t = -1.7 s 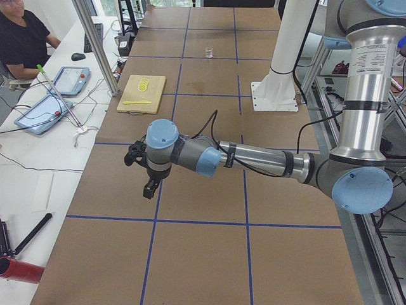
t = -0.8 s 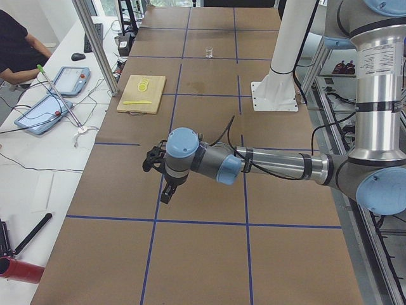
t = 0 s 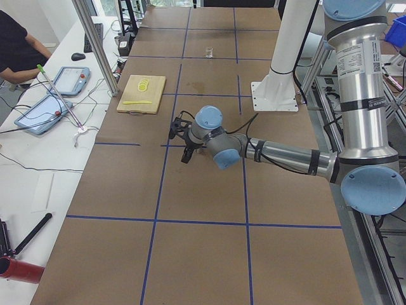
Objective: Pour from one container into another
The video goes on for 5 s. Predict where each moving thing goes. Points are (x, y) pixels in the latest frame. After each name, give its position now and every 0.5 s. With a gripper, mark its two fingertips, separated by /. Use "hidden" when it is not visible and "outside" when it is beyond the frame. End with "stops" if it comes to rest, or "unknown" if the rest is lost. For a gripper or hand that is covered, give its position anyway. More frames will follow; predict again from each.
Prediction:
robot's left gripper: (184, 159)/(190, 142) (199, 137)/(203, 120) (205, 140)/(207, 124) (210, 139)/(212, 125) (210, 143)/(211, 129) (208, 147)/(208, 133) (206, 150)/(206, 137) (203, 151)/(203, 139) (199, 154)/(199, 143) (198, 152)/(198, 142) (197, 150)/(197, 142)

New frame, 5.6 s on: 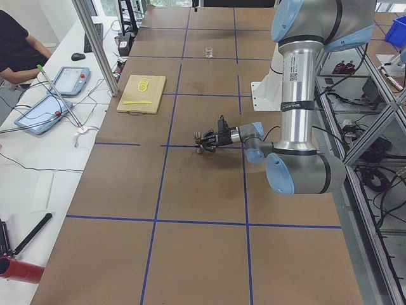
metal jigger: (198, 142) (198, 137) (197, 129) (198, 115) (198, 105) (198, 102) (199, 99) (199, 97) stops
robot's left gripper: (196, 146)/(196, 143) (194, 143)/(195, 140) (195, 134)/(195, 131) (195, 120)/(195, 117) (195, 105)/(196, 103) (196, 104)/(197, 101) (197, 102)/(198, 100) (197, 101)/(198, 99) stops
robot's right gripper: (196, 13)/(193, 9) (195, 12)/(193, 8) (198, 19)/(195, 15) (201, 27)/(199, 24) (201, 34)/(199, 30) (206, 40)/(205, 34) (214, 47)/(212, 40) (215, 49)/(214, 42) (213, 52)/(212, 45) (213, 56)/(212, 48) (212, 56)/(212, 49)

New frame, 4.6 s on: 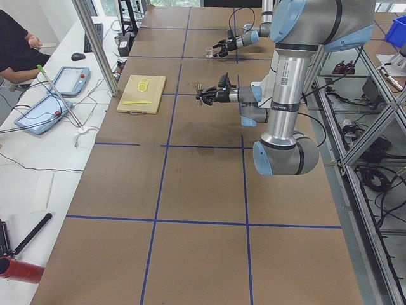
metal jigger: (199, 94) (199, 94) (199, 94) (199, 94) (199, 94) (199, 94) (199, 91) (199, 82) (200, 76) (201, 75) (202, 73)
small clear glass: (209, 52) (209, 52) (209, 52) (209, 52) (209, 52) (207, 50) (205, 48) stops
robot's left gripper: (196, 98)/(197, 96) (196, 98)/(197, 96) (196, 98)/(197, 96) (196, 98)/(197, 96) (196, 98)/(197, 95) (197, 98)/(198, 96) (196, 95)/(198, 93) (197, 85)/(199, 83) (198, 80)/(199, 79) (199, 78)/(201, 77) (201, 74)/(203, 72)
robot's right gripper: (213, 56)/(212, 48) (212, 56)/(211, 49) (210, 57)/(210, 49) (208, 58)/(208, 51) (208, 58)/(208, 51) (206, 56)/(206, 52) (203, 50)/(202, 46) (200, 49)/(200, 45) (201, 50)/(199, 46) (201, 50)/(200, 46) (201, 54)/(200, 49)

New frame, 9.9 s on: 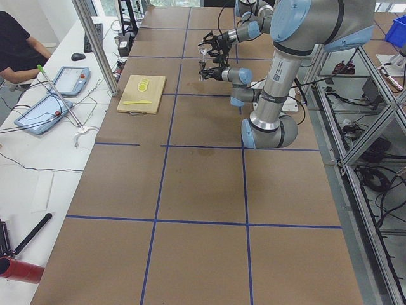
metal jigger: (202, 72) (202, 71) (200, 72) (197, 81) (198, 103) (198, 126) (196, 135) (197, 140) (199, 141) stops
robot's left gripper: (200, 73)/(202, 72) (200, 73)/(202, 72) (198, 74)/(200, 73) (193, 82)/(195, 81) (193, 98)/(195, 96) (195, 127)/(197, 125) (192, 142)/(194, 139) (194, 143)/(195, 141) (197, 145)/(199, 142) stops

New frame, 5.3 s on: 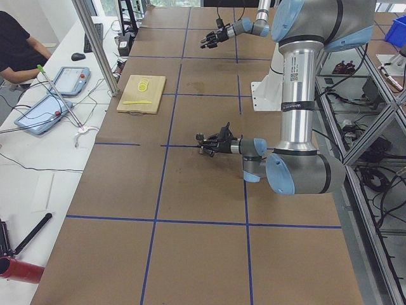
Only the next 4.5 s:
small clear glass: (204, 44) (204, 44) (204, 44) (204, 44) (204, 44) (204, 45) (204, 46) (206, 49) (207, 51) (208, 53)
robot's left gripper: (198, 146)/(199, 143) (198, 146)/(199, 143) (198, 148)/(200, 143) (198, 152)/(204, 140) (201, 154)/(207, 142) (211, 158)/(220, 147) (212, 174)/(224, 164) (203, 193)/(216, 182) (198, 198)/(211, 185) (197, 198)/(210, 185)
robot's right gripper: (201, 47)/(201, 43) (201, 48)/(200, 44) (201, 48)/(200, 44) (201, 48)/(200, 44) (201, 48)/(200, 44) (201, 48)/(200, 44) (201, 50)/(200, 46) (202, 52)/(201, 49) (204, 54)/(204, 51) (206, 57)/(206, 53)

